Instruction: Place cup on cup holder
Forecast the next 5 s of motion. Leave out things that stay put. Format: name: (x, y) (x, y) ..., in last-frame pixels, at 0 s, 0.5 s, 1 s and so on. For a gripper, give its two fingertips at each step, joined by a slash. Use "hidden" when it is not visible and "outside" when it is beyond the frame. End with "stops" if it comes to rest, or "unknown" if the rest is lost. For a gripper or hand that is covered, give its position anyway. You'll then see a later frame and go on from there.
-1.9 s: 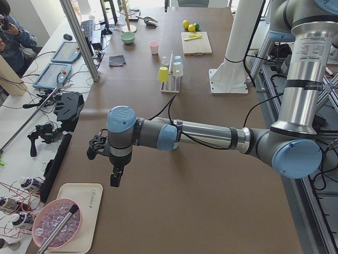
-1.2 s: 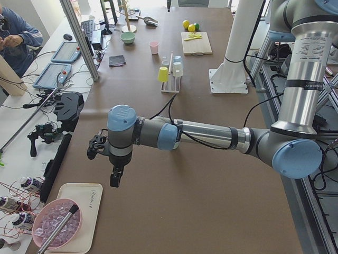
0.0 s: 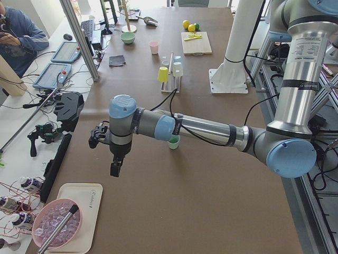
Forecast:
robot's left gripper: (116, 176)/(122, 158) (115, 177)/(120, 160) (117, 171)/(122, 156) (124, 158)/(130, 145) (134, 149)/(140, 139) (136, 146)/(145, 136) (139, 145)/(149, 135) (140, 142)/(150, 132) (145, 139)/(155, 130) (150, 138)/(160, 129) (156, 139)/(166, 130)
robot's right gripper: (171, 6)/(172, 2) (170, 6)/(172, 2) (170, 6)/(172, 2) (170, 6)/(171, 1) (166, 7)/(166, 3) (153, 14)/(153, 9) (151, 28)/(151, 23) (146, 41)/(146, 36) (139, 43)/(139, 37) (142, 41)/(141, 35) (144, 45)/(143, 40)

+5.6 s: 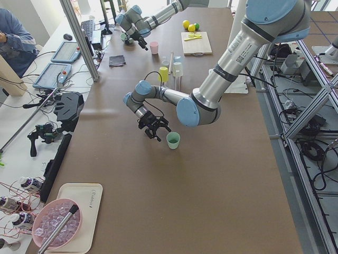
green cup: (173, 141) (173, 141) (173, 141) (173, 141) (174, 141) (174, 141) (174, 141) (174, 142) (165, 140) (152, 136) (132, 122)
pink cup: (154, 48) (154, 48) (154, 48) (154, 48) (154, 48) (154, 48) (154, 48) (153, 47) (145, 39) (137, 33) (131, 33)
robot's left gripper: (161, 141)/(170, 132) (165, 142)/(175, 133) (168, 144)/(177, 135) (169, 144)/(179, 135) (171, 147)/(181, 138) (172, 149)/(182, 139) (172, 149)/(182, 140) (173, 149)/(182, 141) (170, 149)/(177, 143) (148, 144)/(156, 139) (121, 131)/(131, 127)
robot's right gripper: (147, 50)/(146, 45) (148, 52)/(148, 46) (149, 53)/(148, 48) (151, 54)/(150, 48) (153, 54)/(152, 48) (154, 53)/(153, 47) (155, 53)/(154, 48) (155, 52)/(154, 48) (148, 46)/(148, 42) (137, 38)/(136, 34) (131, 37)/(128, 34)

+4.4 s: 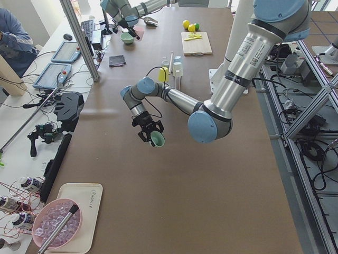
green cup: (157, 139) (137, 126) (117, 112) (115, 90) (124, 74) (136, 62) (146, 53) (154, 55) (161, 58) (168, 60) (173, 61)
pink cup: (138, 33) (133, 33) (127, 33) (121, 35) (124, 36) (130, 37) (136, 39) (144, 42) (152, 46) (158, 49) (161, 51)
robot's left gripper: (155, 147)/(163, 141) (127, 135)/(137, 131) (108, 117)/(118, 115) (106, 93)/(116, 94) (118, 75)/(127, 75) (128, 61)/(137, 59) (142, 59)/(151, 55) (154, 59)/(162, 53) (160, 60)/(168, 54) (163, 66)/(169, 60) (168, 67)/(175, 61)
robot's right gripper: (139, 40)/(138, 36) (132, 37)/(130, 33) (129, 38)/(124, 34) (122, 40)/(116, 35) (126, 45)/(119, 42) (131, 44)/(124, 41) (136, 41)/(129, 39) (146, 42)/(139, 42) (157, 47)/(149, 48) (161, 50)/(153, 51) (163, 50)/(155, 52)

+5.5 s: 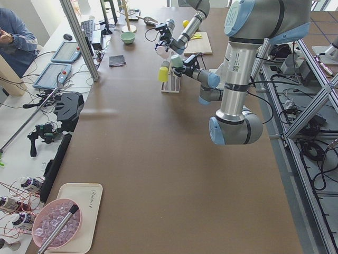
green cup: (177, 62) (177, 63) (177, 68) (178, 72) (178, 76) stops
pink cup: (163, 52) (161, 54) (162, 53) (163, 53) (163, 53) (164, 59) stops
robot's left gripper: (172, 67)/(178, 61) (171, 69)/(178, 62) (171, 70)/(178, 64) (171, 70)/(178, 64) (171, 70)/(179, 63) (166, 71)/(175, 63) (146, 89)/(152, 85) (138, 104)/(145, 103) (137, 119)/(144, 120) (132, 122)/(139, 121) (127, 128)/(134, 123)
robot's right gripper: (165, 52)/(157, 54) (163, 55)/(155, 56) (164, 55)/(156, 56) (165, 53)/(157, 55) (165, 51)/(156, 54) (161, 45)/(150, 48) (139, 33)/(130, 33) (122, 27)/(119, 24) (133, 24)/(133, 20) (157, 19)/(157, 14) (164, 9)/(164, 3)

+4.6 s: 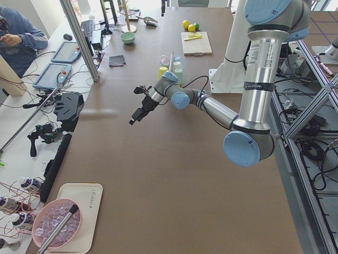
robot's left gripper: (130, 124)/(138, 121) (126, 131)/(133, 124) (126, 140)/(131, 128) (123, 158)/(125, 141) (124, 176)/(125, 158) (129, 182)/(129, 163) (135, 190)/(134, 171) (141, 184)/(141, 166) (150, 189)/(149, 171) (157, 192)/(156, 173) (157, 192)/(156, 172)
robot's right gripper: (161, 17)/(160, 11) (165, 7)/(165, 1) (165, 3)/outside stops

